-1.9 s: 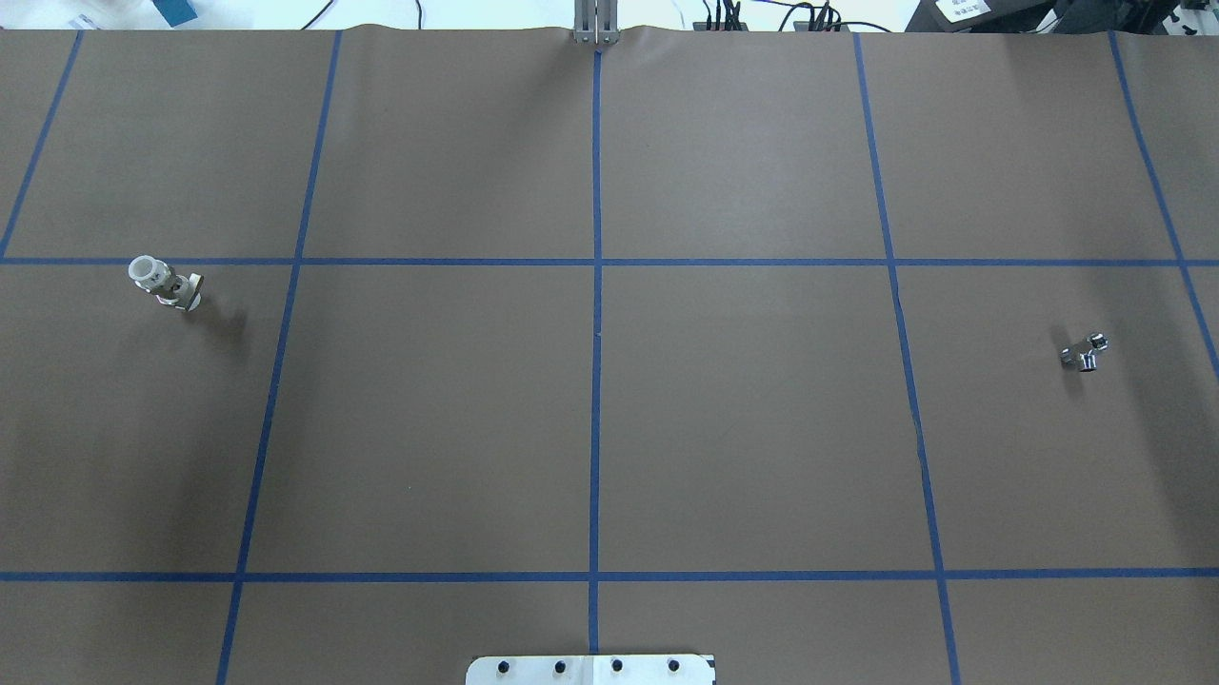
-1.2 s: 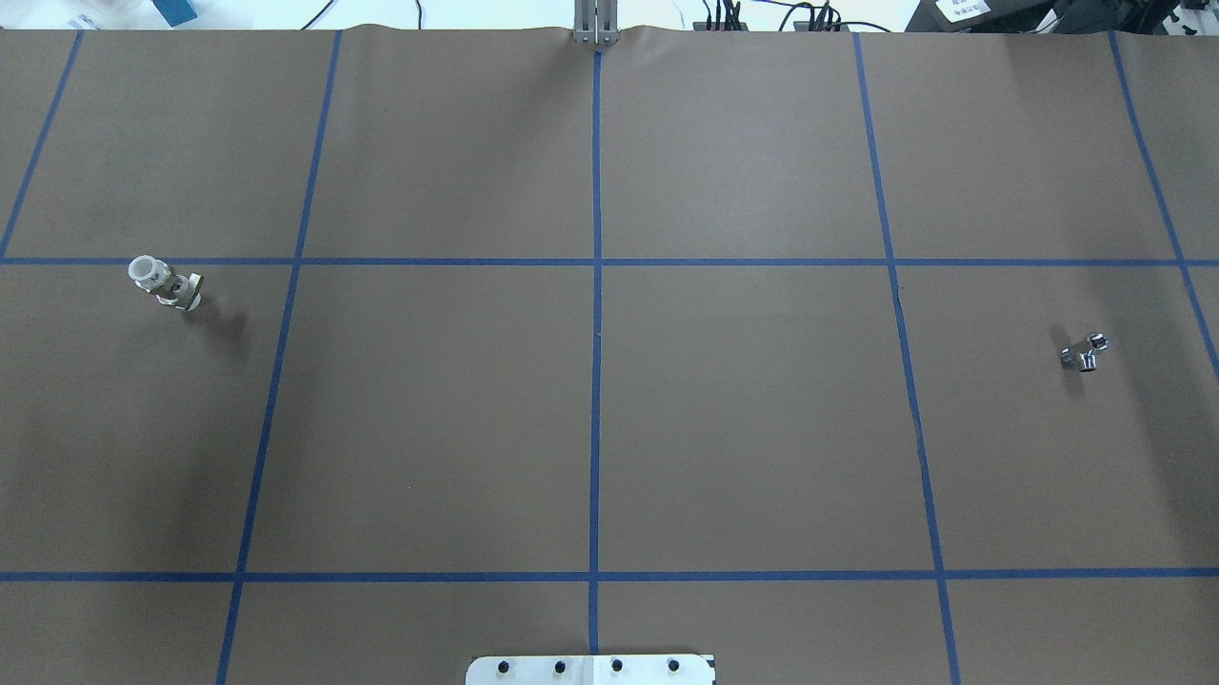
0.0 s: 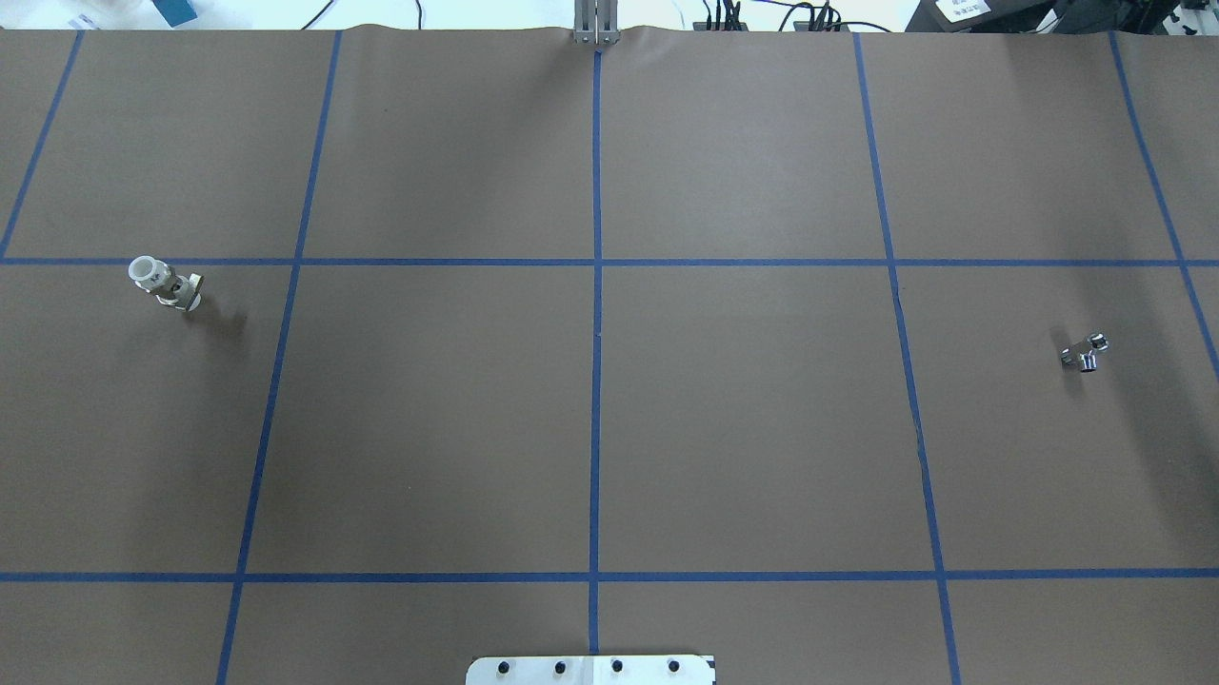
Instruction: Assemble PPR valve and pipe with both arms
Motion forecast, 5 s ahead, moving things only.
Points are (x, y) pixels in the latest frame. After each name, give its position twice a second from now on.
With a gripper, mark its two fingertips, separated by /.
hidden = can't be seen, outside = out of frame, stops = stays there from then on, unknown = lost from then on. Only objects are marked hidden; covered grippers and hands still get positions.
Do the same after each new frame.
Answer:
white PPR valve: (166, 284) (166, 284) (166, 284) (166, 284) (166, 284) (165, 284) (165, 285) (164, 285) (216, 280) (312, 269) (402, 259)
robot's left gripper: outside (61, 221)/(133, 229) (96, 249)/(168, 258) (114, 260)/(184, 271) (113, 264)/(181, 274) (122, 266)/(181, 276) (128, 271)/(176, 279) (138, 277)/(171, 282) (127, 284)/(163, 289) (212, 260)/(254, 261) (457, 250)/(497, 247)

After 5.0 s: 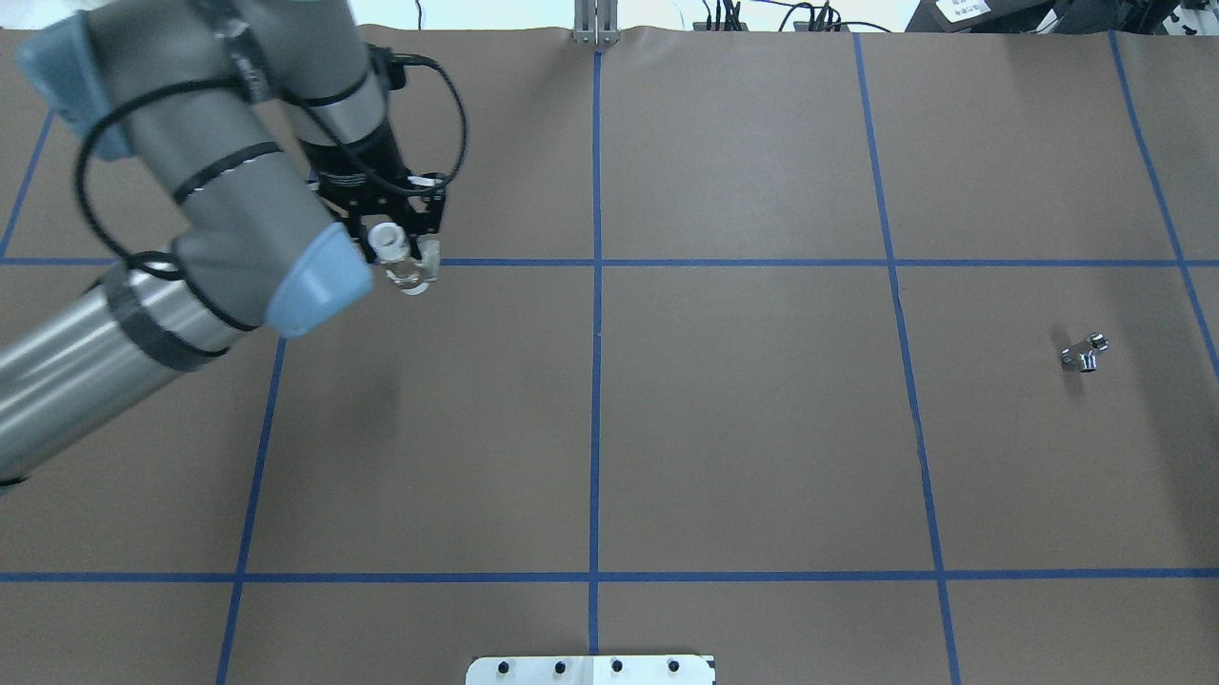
white PPR valve: (402, 259) hidden hidden (612, 276) (610, 279) stops
robot's left gripper: (443, 251)/(483, 248) (582, 253)/(618, 250) (589, 269)/(624, 267) (585, 273)/(619, 271) (583, 273)/(618, 272) (578, 279)/(612, 278) (571, 279)/(618, 279) (561, 271)/(631, 272) (534, 235)/(607, 234) (446, 234)/(520, 235) (369, 236)/(444, 242)
robot's right gripper: outside outside outside outside outside outside outside outside outside (1212, 250)/outside (1133, 272)/(1205, 271)

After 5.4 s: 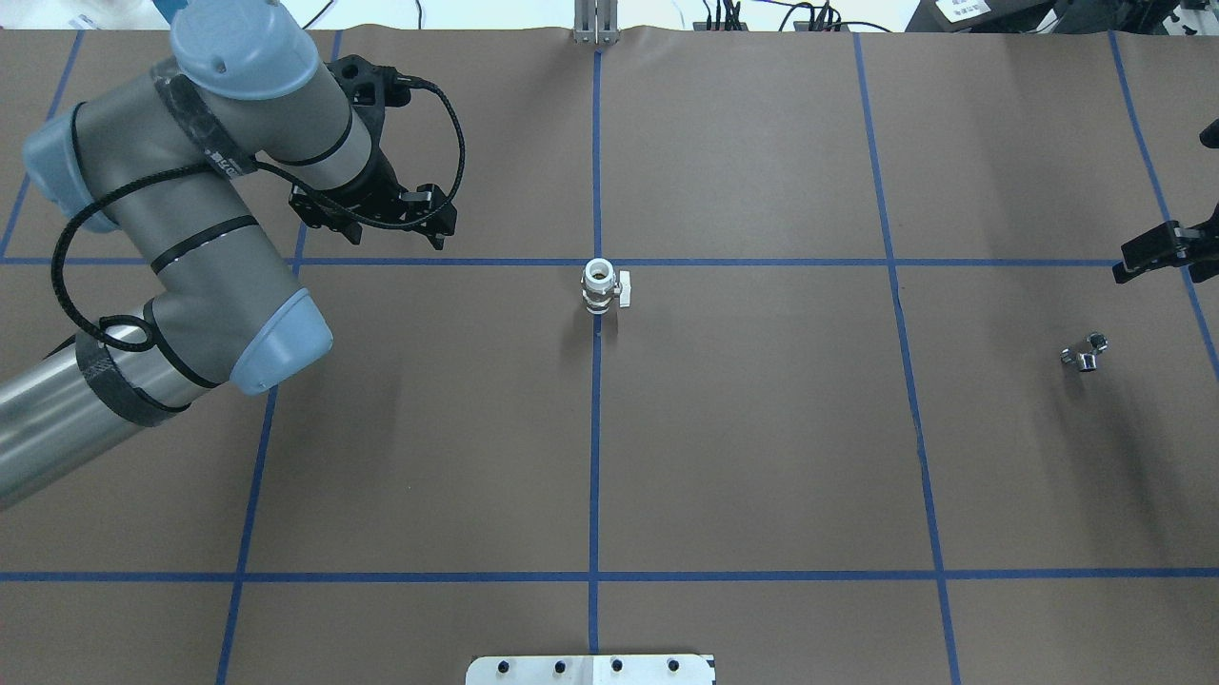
chrome pipe fitting: (1084, 354) (1084, 354) (1084, 354) (1084, 354) (1084, 354) (1084, 354) (1084, 354) (1084, 354) (1083, 351) (1080, 328) (1045, 252)
robot's right gripper: (1104, 286)/(1174, 285) (1085, 309)/(1155, 313) (1083, 336)/(1152, 338) (1066, 343)/(1134, 343) (1062, 347)/(1130, 347) (1063, 350)/(1111, 350) (1059, 351)/(1103, 351) (1062, 352)/(1100, 353) (1071, 353)/(1092, 353) (1072, 331)/(1093, 332) (1041, 246)/(1064, 249)

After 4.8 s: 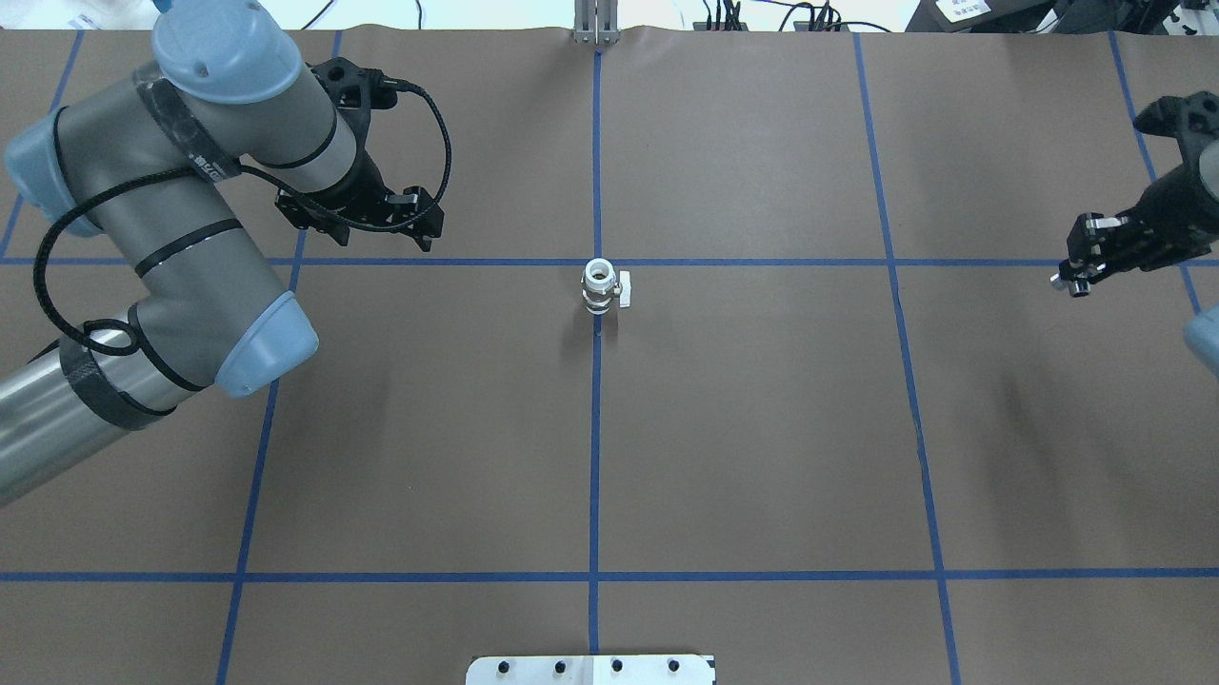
chrome pipe fitting: (1072, 278) (991, 202) (921, 184) (861, 184) (809, 193) (767, 193) (726, 193) (687, 193) (656, 205) (623, 223) (615, 236)
robot's left gripper: (350, 237)/(425, 243) (311, 229)/(385, 240) (214, 218)/(290, 231) (77, 202)/(155, 224) (53, 196)/(131, 220) (51, 201)/(129, 224) (50, 207)/(127, 230) stops
robot's right gripper: (1063, 280)/(1085, 282) (979, 194)/(1003, 197) (917, 176)/(942, 178) (846, 180)/(871, 183) (797, 194)/(822, 195) (742, 184)/(767, 185) (706, 185)/(731, 186) (671, 194)/(696, 195) (625, 201)/(651, 203) (608, 223)/(633, 224) (603, 240)/(627, 240)

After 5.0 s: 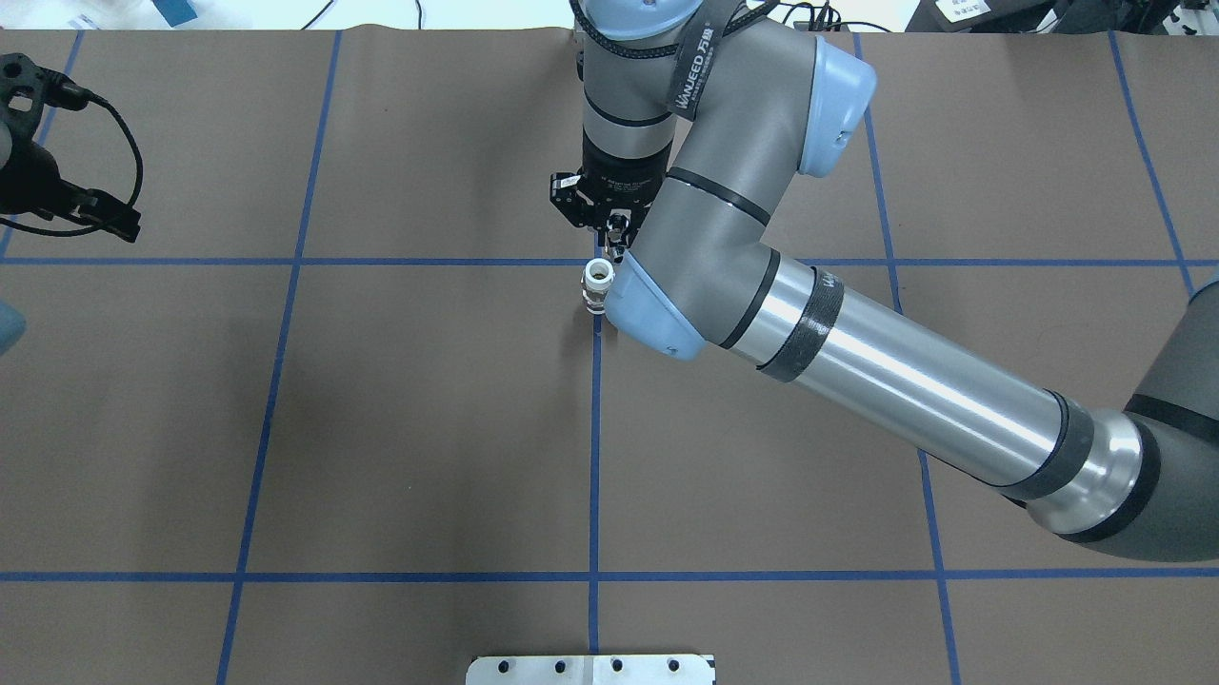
chrome pipe fitting: (615, 236) hidden hidden hidden (596, 244) (596, 244) (599, 245) (599, 248) (597, 255) (595, 263) (596, 264)
robot's right gripper: (603, 239)/(628, 240) (588, 246)/(613, 246) (589, 256)/(612, 255) (590, 257)/(614, 256) (587, 255)/(611, 254) (586, 255)/(610, 254) (590, 257)/(614, 256) (588, 259)/(612, 259) (588, 267)/(611, 266) stops

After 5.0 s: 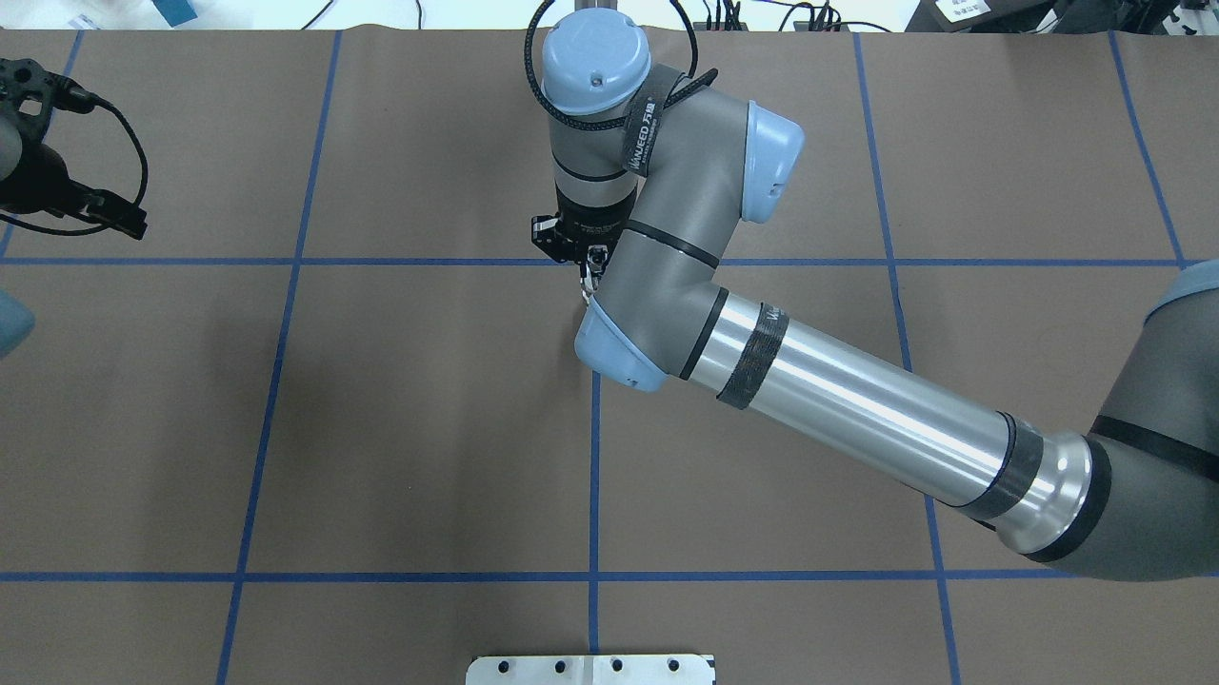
robot's left gripper: (65, 209)/(138, 230) (66, 208)/(139, 229) (65, 209)/(138, 230) (65, 208)/(138, 229) (65, 208)/(138, 229) (52, 220)/(124, 241) outside/(5, 264) outside outside outside outside
robot's right gripper: (586, 271)/(609, 270) (587, 270)/(610, 270) (571, 268)/(623, 267) (559, 261)/(633, 260) (613, 211)/(696, 218) (834, 199)/(916, 196) (1120, 198)/(1196, 176) outside outside outside outside

